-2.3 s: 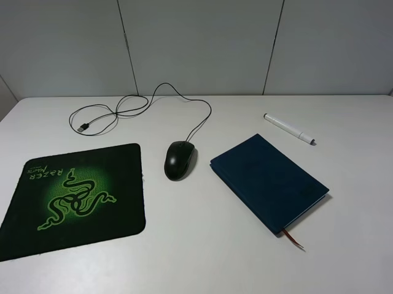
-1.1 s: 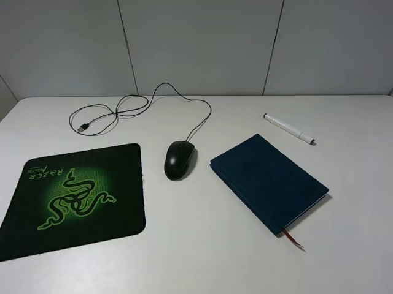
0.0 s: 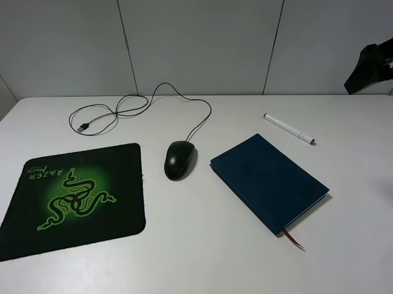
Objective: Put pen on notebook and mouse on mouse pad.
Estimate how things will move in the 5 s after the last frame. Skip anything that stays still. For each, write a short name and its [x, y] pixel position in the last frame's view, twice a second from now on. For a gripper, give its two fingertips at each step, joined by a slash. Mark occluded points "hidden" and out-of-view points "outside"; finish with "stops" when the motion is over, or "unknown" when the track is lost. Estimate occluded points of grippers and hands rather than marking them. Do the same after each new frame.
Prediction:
white marker pen: [289, 129] [289, 129] [289, 129] [289, 129] [289, 129] [289, 129] [289, 129] [289, 129] [289, 129] [291, 129] [296, 125]
right gripper: [349, 94]/[345, 86] [319, 111]/[315, 104] [294, 120]/[291, 114] [283, 126]/[281, 120] [281, 133]/[284, 125] [280, 137]/[287, 127] [281, 137]/[288, 127] [284, 136]/[287, 126] [288, 135]/[285, 123] [290, 135]/[284, 123] [294, 131]/[287, 116]

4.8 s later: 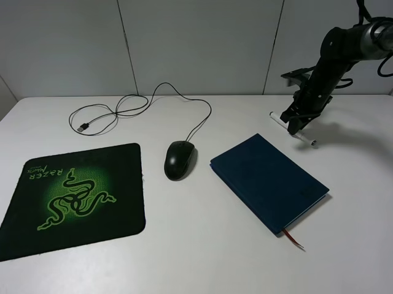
white marker pen: [293, 129] [301, 118] [306, 105] [307, 111] [303, 135] [296, 160] [287, 161] [281, 165] [276, 166] [273, 173] [273, 175]
right gripper: [291, 135]/[284, 123] [299, 125]/[291, 107] [303, 111]/[299, 95] [305, 118]/[301, 103] [300, 142]/[296, 127] [293, 168]/[288, 153] [283, 170]/[280, 155] [278, 172]/[274, 159] [273, 172]/[270, 159] [265, 179]/[274, 165] [256, 177]/[290, 161]

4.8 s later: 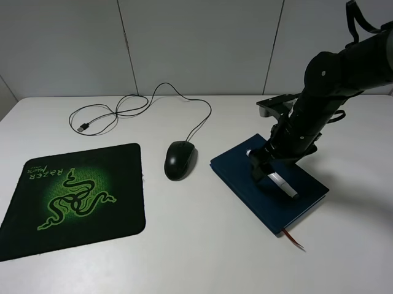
right gripper: [256, 181]/[288, 165] [257, 173]/[294, 157] [302, 168]/[345, 150] [350, 170]/[392, 150] outside outside outside outside outside outside outside

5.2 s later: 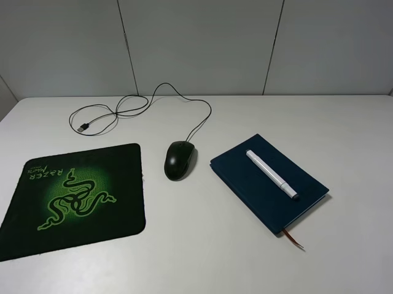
left gripper: outside outside outside outside [66, 113]/[120, 122] [115, 129]/[164, 137] [144, 146]/[189, 151] [150, 153]/[194, 159] [155, 161]/[198, 166] [162, 162]/[192, 165] [164, 160]/[190, 163]

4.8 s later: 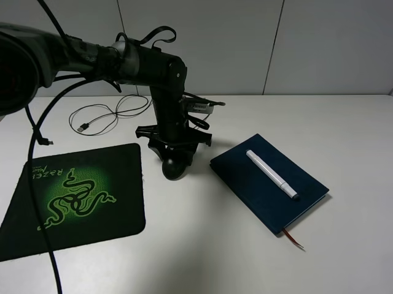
black wired mouse: [177, 160] [177, 154] [169, 144] [150, 128] [136, 114] [102, 145] [84, 173] [74, 182] [73, 189] stops
left gripper: [164, 162]/[190, 165] [164, 156]/[191, 160] [155, 146]/[184, 151] [136, 128]/[167, 138] [122, 112]/[153, 126] [87, 141]/[120, 155] [68, 169]/[102, 181] [59, 179]/[91, 188] [58, 188]/[89, 194] [58, 189]/[90, 195] [52, 187]/[93, 195]

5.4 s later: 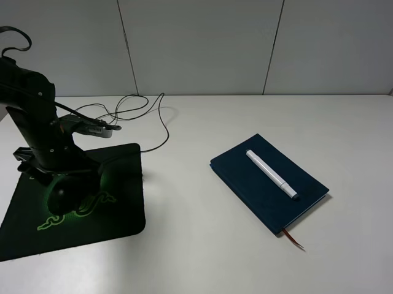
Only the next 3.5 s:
left gripper: [47, 186]/[95, 195] [31, 174]/[82, 186] [9, 164]/[49, 177] outside outside outside outside outside

